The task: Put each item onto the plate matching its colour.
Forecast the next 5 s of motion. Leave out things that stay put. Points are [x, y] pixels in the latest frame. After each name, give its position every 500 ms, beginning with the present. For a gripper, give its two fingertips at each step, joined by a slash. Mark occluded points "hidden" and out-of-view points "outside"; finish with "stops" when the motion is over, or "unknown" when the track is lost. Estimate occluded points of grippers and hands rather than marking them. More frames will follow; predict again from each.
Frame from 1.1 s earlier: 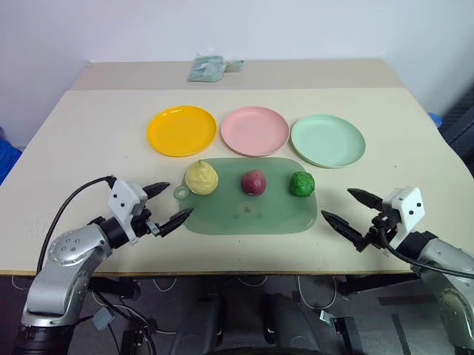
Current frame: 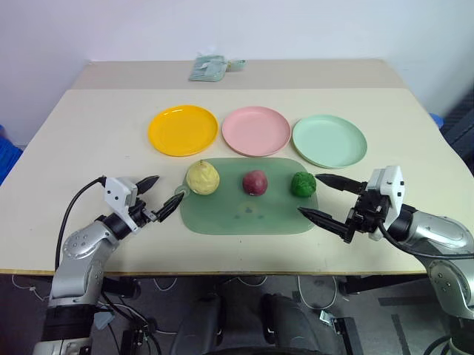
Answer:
pale yellow pear: [202, 178] [202, 178] [202, 178] [202, 178] [200, 176] [196, 168] [189, 151] [183, 134] [183, 118] [193, 116] [190, 120]
left gripper: [159, 176]/[184, 192] [187, 160]/[212, 174] [193, 152]/[221, 166] [193, 153]/[211, 162] [194, 154]/[207, 159] [193, 146]/[198, 148] [185, 128]/[189, 129] [176, 109]/[180, 110] [164, 91]/[176, 92] [158, 87]/[184, 89] [172, 123]/[195, 137]
right gripper: [315, 175]/[297, 208] [298, 170]/[284, 206] [297, 166]/[281, 201] [297, 166]/[281, 201] [298, 166]/[281, 200] [298, 165]/[281, 199] [298, 165]/[281, 199] [298, 166]/[281, 199] [297, 161]/[279, 192] [296, 154]/[276, 184] [279, 155]/[260, 184]

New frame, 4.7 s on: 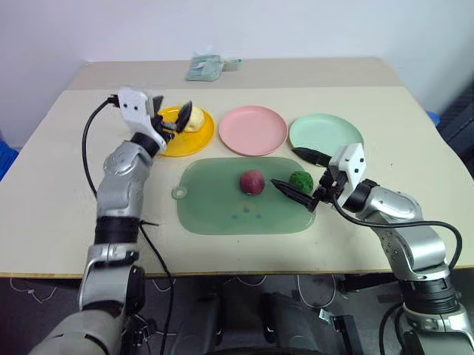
pale yellow pear: [191, 118] [189, 121] [187, 123] [187, 123] [183, 123] stops
reddish purple round fruit: [252, 183] [252, 183] [252, 183] [252, 183] [252, 133] [247, 137] [244, 141] [242, 139] stops
small green cabbage: [301, 183] [301, 183] [301, 183] [301, 183] [298, 183] [297, 183] [297, 183] [297, 183] [293, 180] [312, 154] [327, 133]
left gripper: [164, 95]/[191, 101] [177, 141]/[197, 161] [183, 186]/[197, 218] [180, 194]/[193, 229] [182, 182]/[198, 215] [179, 177]/[199, 208] [186, 173]/[205, 203] [196, 169]/[213, 200] [195, 172]/[212, 202] [185, 168]/[206, 195] [174, 159]/[199, 182]
right gripper: [291, 149]/[270, 180] [272, 158]/[253, 187] [256, 168]/[241, 196] [253, 169]/[242, 192] [255, 119]/[242, 139] [246, 126]/[235, 135] [274, 103]/[254, 122] [299, 154]/[279, 174] [299, 170]/[283, 184] [310, 145]/[294, 156] [319, 124]/[304, 132]

